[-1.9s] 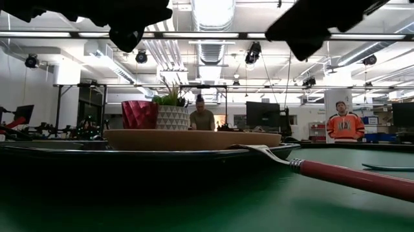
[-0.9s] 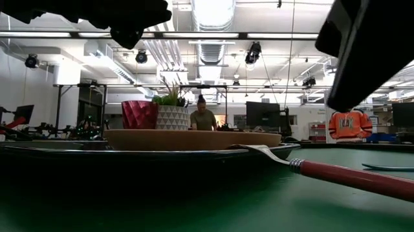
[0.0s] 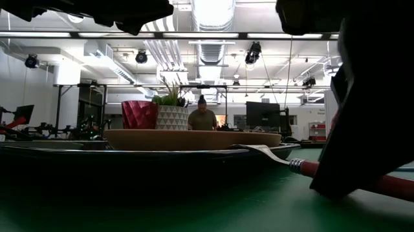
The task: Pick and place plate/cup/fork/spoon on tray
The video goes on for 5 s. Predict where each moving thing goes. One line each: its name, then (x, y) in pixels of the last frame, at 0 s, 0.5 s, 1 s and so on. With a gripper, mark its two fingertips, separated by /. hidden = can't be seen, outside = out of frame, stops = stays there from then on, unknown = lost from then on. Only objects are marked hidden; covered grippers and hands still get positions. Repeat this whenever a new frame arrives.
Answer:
fork with red handle: (340, 175) (336, 170) (328, 106) (324, 43) (298, 26) (270, 16) (256, 20) (253, 20) (246, 18) (226, 4) (222, 6)
robot's left gripper: (170, 8)/(168, 5) (170, 8)/(168, 5) (171, 7)/(168, 4) (172, 2)/outside outside outside outside outside outside outside outside
robot's right gripper: (295, 183)/(305, 176) (290, 181)/(294, 177) (304, 143)/(304, 143) (302, 45)/(302, 47) (260, 15)/(260, 19) outside outside outside outside outside outside

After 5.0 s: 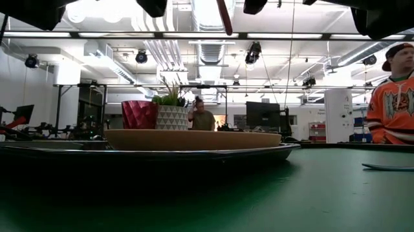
fork with red handle: (222, 6) (222, 8) (221, 8) (213, 12) (182, 27) (176, 36) (115, 66) (63, 105) (49, 119) (52, 122) (49, 140)
robot's left gripper: outside outside outside outside outside outside (135, 51)/(135, 50) (82, 104)/(82, 104) (70, 121)/(71, 121) (78, 127)/(79, 126) (66, 147)/(67, 146)
robot's right gripper: outside outside outside outside outside outside outside/(230, 10) outside (251, 3)/(256, 12) (252, 6)/(258, 13) (255, 8)/(260, 15)

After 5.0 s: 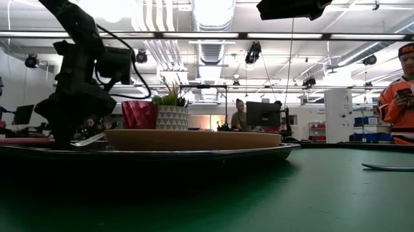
fork with red handle: (49, 140) (57, 146) (61, 148) stops
spoon with blue handle: (400, 169) (400, 169) (400, 169) (400, 169) (400, 169) (400, 169) (400, 169) (396, 167) (367, 108) (330, 88) (293, 82)
robot's left gripper: (66, 147)/(67, 146) (79, 149)/(79, 149) (76, 148)/(79, 147) (81, 115)/(84, 112) (142, 25)/(140, 19) (154, 2)/outside (155, 6)/outside (156, 6)/outside outside (189, 4)/outside (204, 47)/(203, 31)
robot's right gripper: (255, 8)/(260, 15) (255, 8)/(260, 15) (255, 8)/(260, 15) (255, 8)/(260, 15) (277, 21)/(274, 37) (403, 101)/(398, 117) outside outside (402, 115)/(402, 115) (290, 68)/(290, 68) (250, 75)/(250, 75)

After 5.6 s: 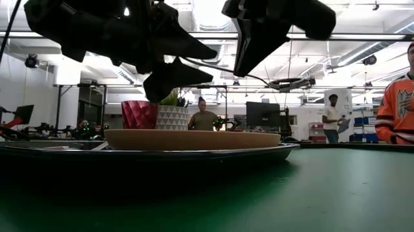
spoon with blue handle: (248, 75) (250, 67) (252, 59) (253, 90) (254, 120) (255, 135) (255, 135) (255, 135) (255, 135) (255, 135) (257, 122)
robot's left gripper: (209, 73)/(210, 55) (208, 70)/(208, 69) (209, 64)/(209, 64) (207, 66)/(207, 66) (206, 60)/(206, 60) (211, 51)/(211, 51) (217, 70)/(217, 70) (230, 71)/(230, 71) (229, 109)/(228, 109) (246, 128)/(239, 136) (249, 138)/(245, 144)
robot's right gripper: (237, 75)/(237, 75) (232, 70)/(232, 70) (233, 70)/(229, 67) (229, 35)/(225, 33) outside (303, 41)/(301, 44) (306, 48)/(304, 54) (294, 2)/(291, 13) (285, 0)/(283, 10) (285, 3)/(283, 12) (286, 6)/(284, 15)

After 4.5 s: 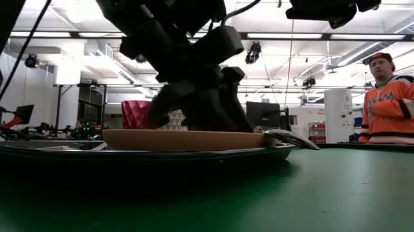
spoon with blue handle: (255, 135) (257, 122) (259, 110) (247, 87) (182, 22) (164, 11) (165, 16) (168, 19) (173, 20) (173, 22) (178, 35)
robot's left gripper: (246, 128)/(239, 136) (249, 138)/(245, 144) (248, 139)/(247, 140) (244, 84)/(244, 84) (198, 1)/(198, 1) (178, 4)/(178, 4) (178, 6)/(178, 6) (179, 13)/(179, 13) (181, 13)/(181, 13) (180, 14)/(180, 14) (181, 18)/(180, 12)
robot's right gripper: (285, 3)/(283, 12) (286, 6)/(284, 15) (286, 6)/(284, 15) outside outside/(298, 5) (236, 12)/(239, 22) outside/(228, 5) outside/(221, 1) outside outside (199, 2)/(199, 3)

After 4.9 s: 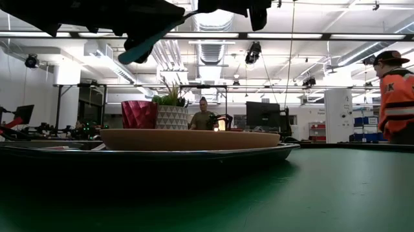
spoon with blue handle: (172, 26) (201, 71) (202, 72) (201, 72) (202, 72) (202, 72) (202, 72) (201, 72) (199, 68) (150, 69) (74, 102)
robot's left gripper: (181, 16)/(180, 13) (183, 29)/(183, 21) (199, 49)/(204, 51) (202, 68)/(205, 70) (202, 50)/(204, 51) (199, 59)/(205, 63) (205, 68)/(209, 70) (208, 68)/(208, 68) (208, 64)/(208, 64) (170, 66)/(170, 66) (95, 106)/(95, 106)
robot's right gripper: outside (221, 43)/(221, 43) (219, 50)/(220, 51) (218, 49)/(219, 49) (219, 51)/(220, 51) (219, 51)/(220, 51) (219, 51)/(220, 51) (219, 51)/(220, 52) (216, 48)/(225, 54) (236, 13)/(246, 24) (254, 4)/(262, 16)

